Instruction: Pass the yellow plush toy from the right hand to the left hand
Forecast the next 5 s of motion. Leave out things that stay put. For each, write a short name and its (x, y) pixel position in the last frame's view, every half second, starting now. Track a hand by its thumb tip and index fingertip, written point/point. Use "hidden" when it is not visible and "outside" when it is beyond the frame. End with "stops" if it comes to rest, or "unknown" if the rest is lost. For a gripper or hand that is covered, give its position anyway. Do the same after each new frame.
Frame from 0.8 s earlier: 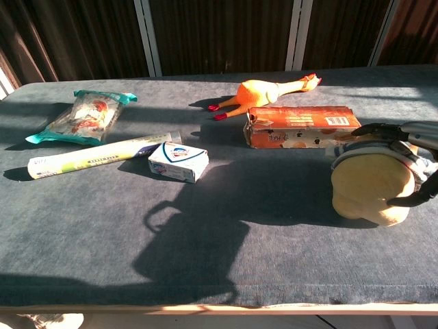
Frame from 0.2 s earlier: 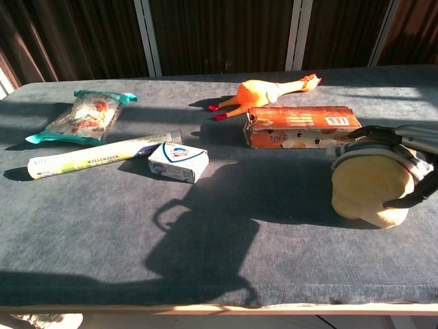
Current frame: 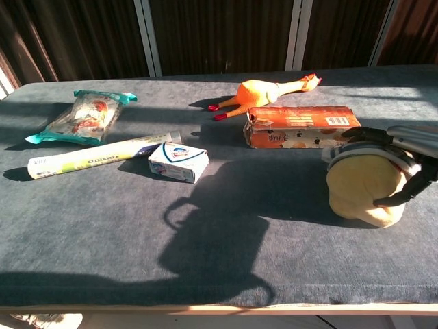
yellow plush toy: (370, 182) (357, 175) (248, 150) (192, 187) (196, 192) (196, 200) (192, 207) (192, 205) (192, 204) (203, 205) (208, 208)
right robot hand: (374, 203)/(342, 135) (352, 191)/(334, 145) (247, 160)/(240, 112) (192, 196)/(186, 147) (212, 187)/(195, 116) (284, 175)/(253, 86) (374, 164)/(333, 68) outside outside outside outside
left robot hand: outside outside outside outside outside outside outside (33, 228)/(65, 143) (116, 237)/(165, 158) (170, 234)/(211, 155) (182, 238)/(217, 165)

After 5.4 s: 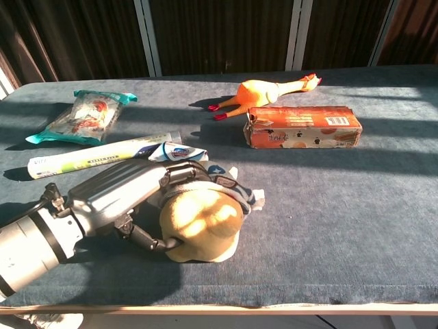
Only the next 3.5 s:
yellow plush toy: (206, 211) (178, 202) (76, 161) (16, 169) (3, 197) (3, 211) stops
left robot hand: (181, 242)/(211, 180) (146, 221)/(179, 164) (42, 179)/(68, 121) outside outside outside outside outside

